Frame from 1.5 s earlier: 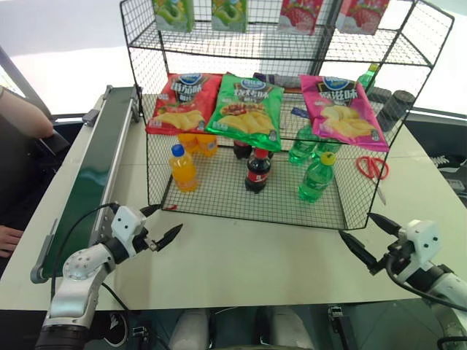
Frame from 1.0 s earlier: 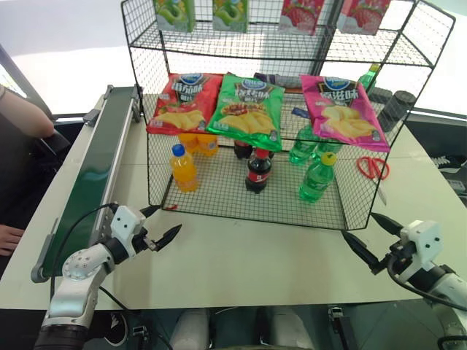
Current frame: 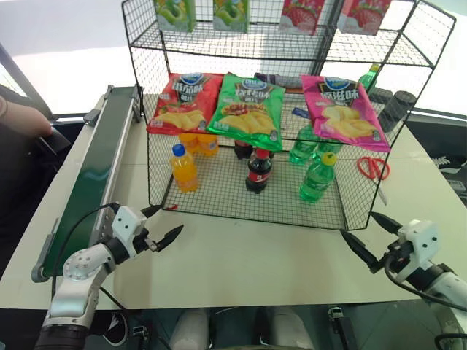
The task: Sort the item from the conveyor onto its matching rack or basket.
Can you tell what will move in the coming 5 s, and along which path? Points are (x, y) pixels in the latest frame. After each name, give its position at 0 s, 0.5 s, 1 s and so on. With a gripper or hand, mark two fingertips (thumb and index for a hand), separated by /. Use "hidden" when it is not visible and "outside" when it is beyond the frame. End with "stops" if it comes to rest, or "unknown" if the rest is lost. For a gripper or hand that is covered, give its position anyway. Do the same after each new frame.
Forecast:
green soda bottle with yellow cap: (317, 179) (317, 179) (317, 179) (297, 184) (164, 144) (37, 70) (107, 67) (104, 78) (98, 88) (93, 101) (87, 116)
left gripper: (163, 205)/(185, 225) (165, 204)/(186, 224) (166, 204)/(187, 224) (168, 202)/(189, 223) (169, 201)/(190, 221) (151, 197)/(175, 214) (107, 190)/(137, 195) (66, 184)/(103, 182) (61, 177)/(99, 171) (60, 177)/(99, 172) (62, 182)/(101, 178)
right gripper: (340, 230)/(370, 212) (338, 228)/(367, 211) (335, 227)/(363, 210) (334, 225)/(362, 208) (331, 223)/(359, 207) (311, 222)/(336, 202) (266, 222)/(285, 195) (231, 233)/(248, 204) (226, 246)/(241, 214) (222, 245)/(236, 212) (218, 247)/(232, 214)
human hand on the left: outside outside (334, 159)/(354, 147) (310, 164)/(323, 151) (277, 168)/(291, 149) outside (96, 53)/(104, 42) (58, 58)/(71, 39) outside outside (7, 220)/(10, 227)
human hand with bracelet on the right: outside outside outside outside outside (36, 204)/(42, 209) (38, 202)/(44, 209) (32, 194)/(34, 205) outside outside outside

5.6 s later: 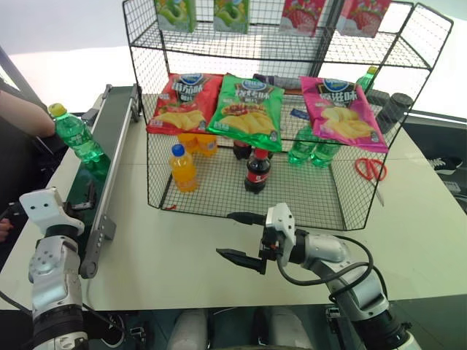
green soda bottle with yellow cap: (76, 134) (67, 155) (58, 175) (70, 184) (134, 190) (197, 196) (235, 201) (240, 199) (267, 187) (311, 181) (322, 176)
left gripper: (53, 187)/(93, 182) (51, 187)/(89, 182) (52, 187)/(87, 180) (67, 187)/(95, 183) (131, 191)/(151, 199) (194, 195)/(207, 216) (233, 197)/(241, 225) (233, 197)/(242, 224) (225, 192)/(236, 221) (226, 197)/(238, 228) (229, 198)/(241, 229)
right gripper: (215, 249)/(226, 216) (215, 251)/(226, 216) (215, 250)/(225, 216) (215, 249)/(226, 214) (216, 234)/(230, 202) (218, 220)/(235, 190) (219, 210)/(238, 184) (225, 205)/(242, 184) (251, 190)/(273, 174) (297, 177)/(322, 170) (308, 168)/(336, 166)

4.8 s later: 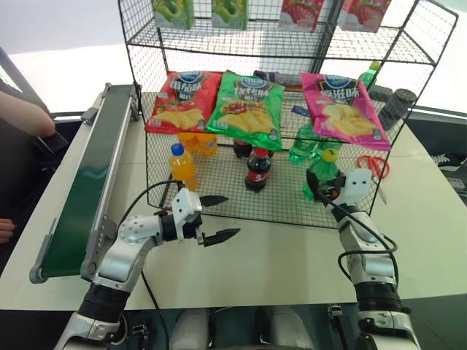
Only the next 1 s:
right gripper: (307, 169)/(332, 166) (310, 166)/(341, 166) (315, 189)/(347, 178)

